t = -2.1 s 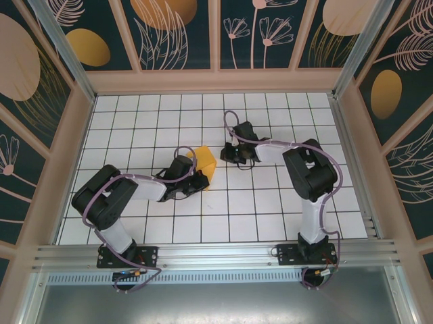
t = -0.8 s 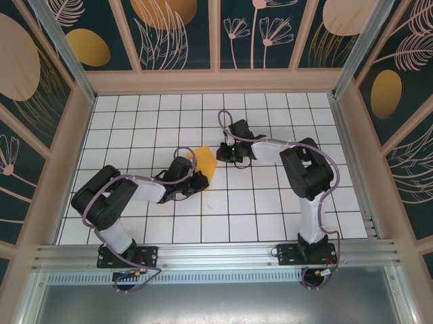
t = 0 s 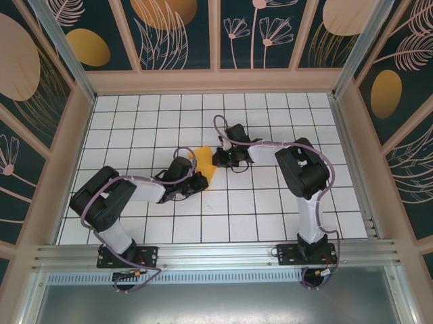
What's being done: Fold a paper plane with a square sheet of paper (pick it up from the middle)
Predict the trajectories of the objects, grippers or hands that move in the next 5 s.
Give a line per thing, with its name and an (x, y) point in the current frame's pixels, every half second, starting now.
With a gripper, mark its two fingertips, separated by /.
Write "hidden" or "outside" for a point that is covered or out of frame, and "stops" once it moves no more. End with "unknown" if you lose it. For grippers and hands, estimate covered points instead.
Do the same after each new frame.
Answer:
yellow folded paper: (203, 165) (205, 166) (205, 166) (205, 164) (207, 164) (206, 165) (206, 165) (206, 163) (213, 161) (219, 164) (221, 167)
robot's left gripper: (207, 184)/(208, 184) (198, 180)/(203, 178) (198, 172)/(204, 171) (205, 168)/(206, 168) (206, 163)/(207, 163) (204, 165)/(204, 165) (202, 165)/(202, 165) (199, 166)/(201, 165) (189, 167)/(201, 162) (188, 166)/(205, 166) (195, 169)/(210, 176)
robot's right gripper: (214, 163)/(214, 163) (223, 158)/(228, 160) (220, 160)/(227, 163) (217, 163)/(223, 166) (219, 159)/(226, 163) (214, 165)/(220, 170) (209, 162)/(214, 166) (211, 163)/(212, 163) (216, 158)/(217, 159) (227, 165)/(227, 165) (226, 171)/(226, 171)

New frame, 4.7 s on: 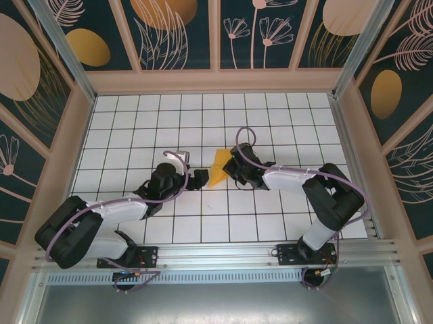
robot's left gripper: (190, 166)/(207, 170) (201, 170)/(214, 178) (214, 171)/(222, 180) (216, 175)/(221, 179) (217, 177)/(219, 179) (215, 180)/(217, 183) (213, 175)/(220, 183) (216, 166)/(224, 174) (217, 166)/(224, 173) (220, 168)/(223, 172) (220, 175)/(223, 177)
robot's right gripper: (228, 168)/(228, 168) (227, 174)/(228, 174) (227, 172)/(227, 173) (226, 171)/(227, 173) (228, 165)/(233, 172) (226, 167)/(229, 172) (229, 165)/(230, 166) (231, 163)/(231, 164) (231, 164)/(232, 164) (230, 163)/(232, 167) (237, 161)/(244, 170)

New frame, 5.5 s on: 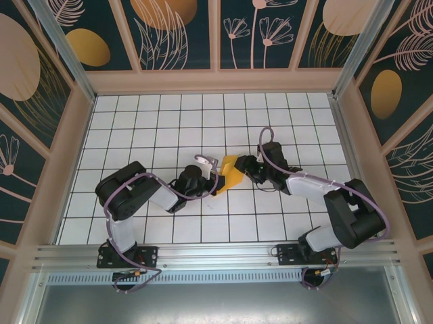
robot's right gripper: (236, 164)/(243, 170) (232, 168)/(239, 173) (228, 167)/(235, 171) (227, 169)/(234, 173) (227, 168)/(234, 173) (226, 167)/(234, 172) stops

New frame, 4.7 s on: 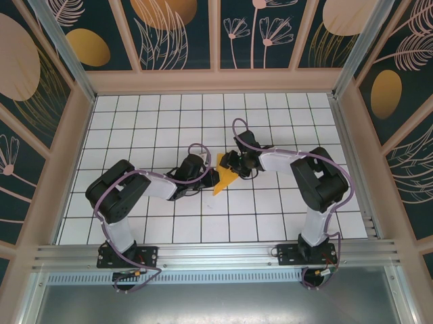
robot's left gripper: (218, 177)/(219, 177) (217, 176)/(220, 175) (213, 170)/(215, 169) (217, 177)/(219, 176) (217, 176)/(218, 176) (216, 176)/(217, 176) (214, 172)/(216, 171) (217, 173)/(219, 173) (219, 176)/(220, 176) stops

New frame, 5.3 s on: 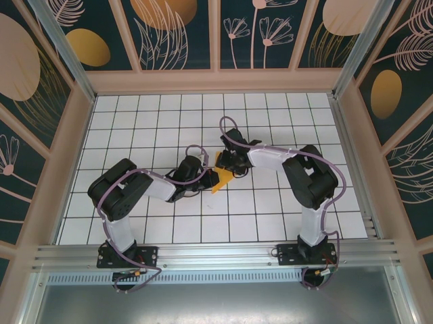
robot's right gripper: (221, 165)/(233, 169) (224, 153)/(228, 154) (221, 173)/(222, 173) (221, 174)/(221, 174) (224, 168)/(224, 169) (224, 168)/(224, 168) (219, 176)/(220, 176) (219, 176)/(220, 176) (219, 175)/(220, 175) (223, 168)/(224, 168) (223, 162)/(224, 162)

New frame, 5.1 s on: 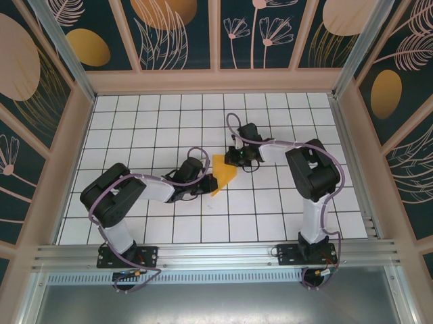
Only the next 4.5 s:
robot's right gripper: (226, 162)/(226, 162) (227, 153)/(228, 153) (230, 151)/(230, 151) (222, 163)/(223, 163) (215, 171)/(216, 171) (217, 175)/(217, 175) stops

